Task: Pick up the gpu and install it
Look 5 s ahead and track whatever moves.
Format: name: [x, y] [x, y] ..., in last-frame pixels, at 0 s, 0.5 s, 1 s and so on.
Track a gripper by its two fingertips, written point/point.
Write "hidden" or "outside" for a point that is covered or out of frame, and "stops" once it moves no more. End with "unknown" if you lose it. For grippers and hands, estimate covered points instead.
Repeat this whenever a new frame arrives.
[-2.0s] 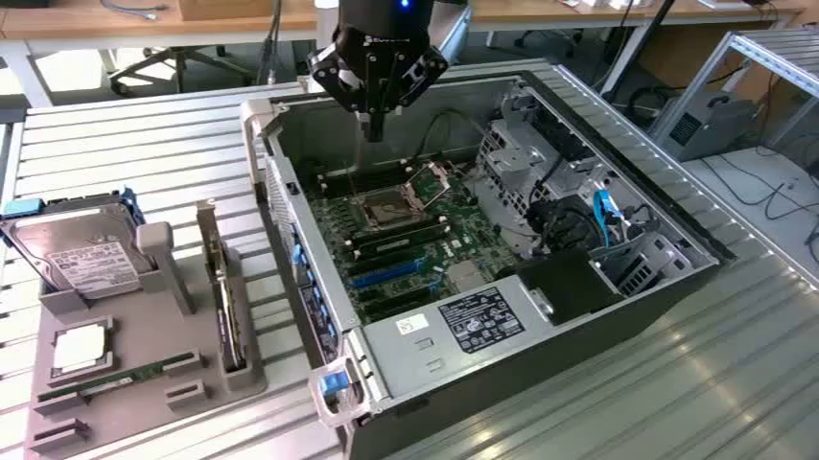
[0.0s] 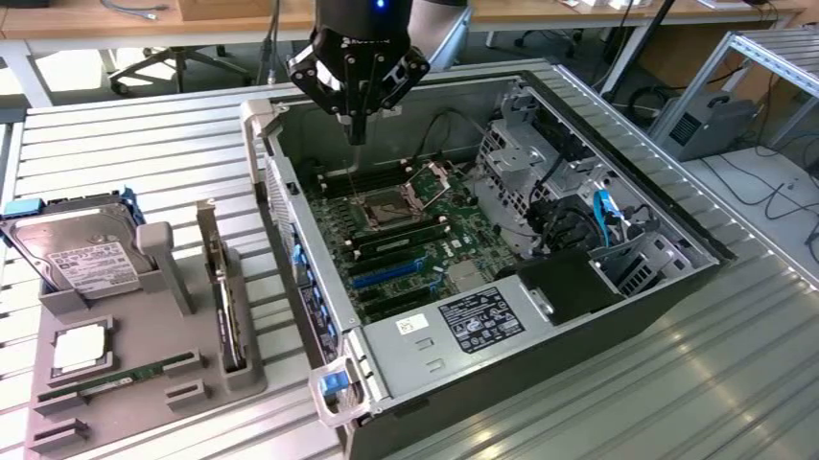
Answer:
gripper: [357, 137]/[356, 137] [353, 138]/[353, 138] [348, 139]/[348, 139] [343, 140]/[342, 140] [339, 140]/[339, 140] [335, 141]/[335, 141] [332, 142]/[331, 142] [325, 143]/[325, 143] [319, 144]/[319, 144] [314, 145]/[313, 145] [311, 145]/[310, 145]

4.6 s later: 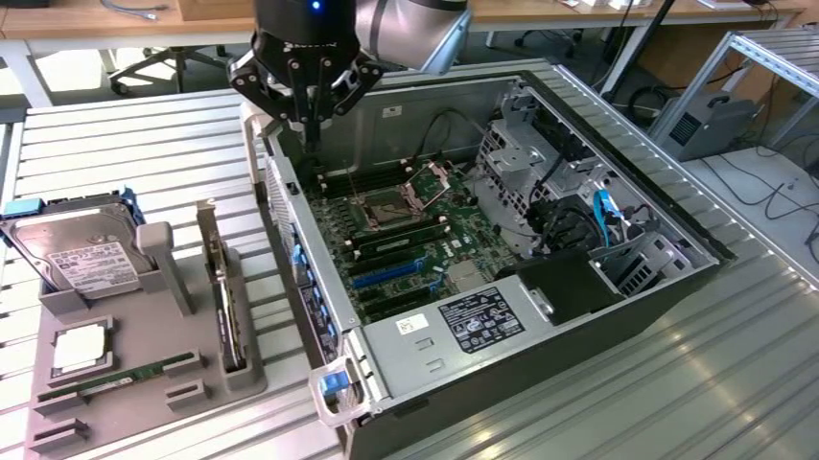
gripper: [313, 145]/[313, 145] [310, 145]/[309, 145] [306, 146]/[305, 146] [303, 146]/[302, 146] [300, 147]/[300, 147] [296, 148]/[295, 148] [293, 148]/[292, 148] [289, 149]/[288, 149] [285, 149]/[285, 149] stops

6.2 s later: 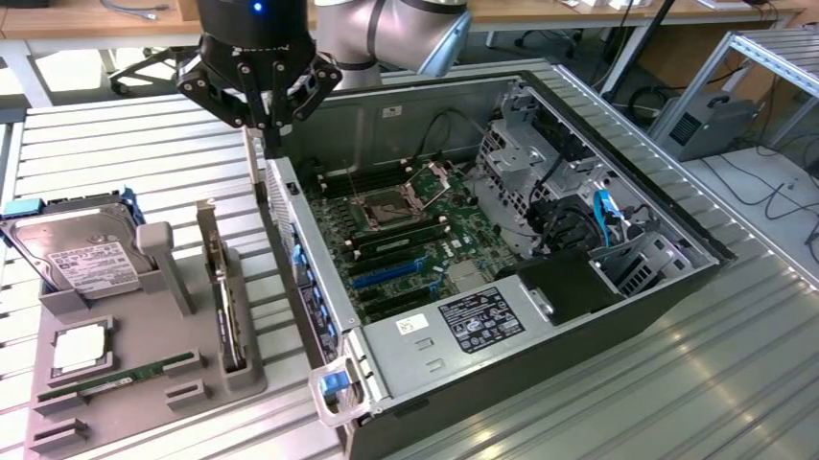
gripper: [274, 151]/[274, 151] [271, 152]/[271, 152] [269, 152]/[268, 152] [266, 152]/[265, 153] [262, 153]/[262, 153] [260, 153]/[259, 154] [257, 154]/[257, 154] [255, 154]/[254, 154] [252, 155]/[252, 155] stops

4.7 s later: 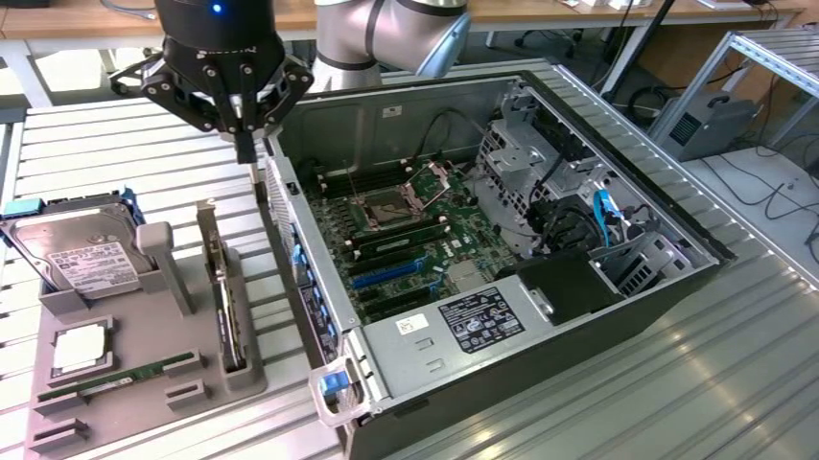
gripper: [249, 155]/[248, 155] [246, 156]/[246, 156] [244, 156]/[243, 156] [242, 156]/[241, 157] [240, 157]/[240, 157] [238, 157]/[237, 157] [235, 158]/[235, 158] [234, 158]/[233, 158] [231, 158]/[230, 158] stops

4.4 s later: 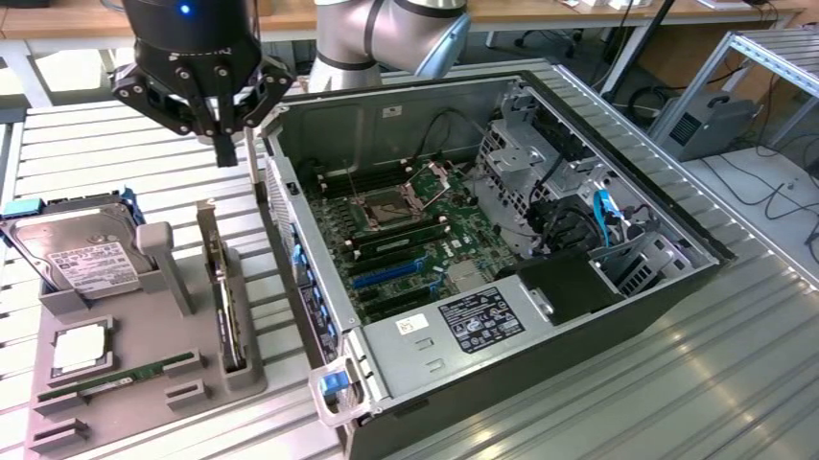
gripper: [229, 159]/[228, 159] [227, 159]/[226, 159] [225, 159]/[224, 159] [223, 160]/[222, 160] [220, 160]/[220, 160] [218, 161]/[218, 161] [215, 161]/[215, 161] [213, 161]/[212, 161] [210, 162]/[209, 162] stops

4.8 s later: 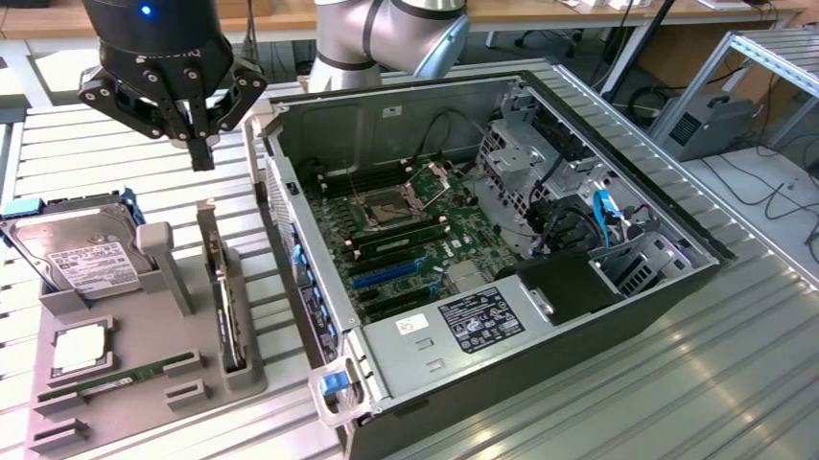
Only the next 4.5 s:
gripper: [205, 163]/[205, 163] [203, 163]/[203, 163] [202, 163]/[201, 163] [200, 164]/[199, 164] [198, 164]/[198, 164] [196, 164]/[195, 164] [194, 165]/[193, 165] [191, 165]/[190, 165] stops

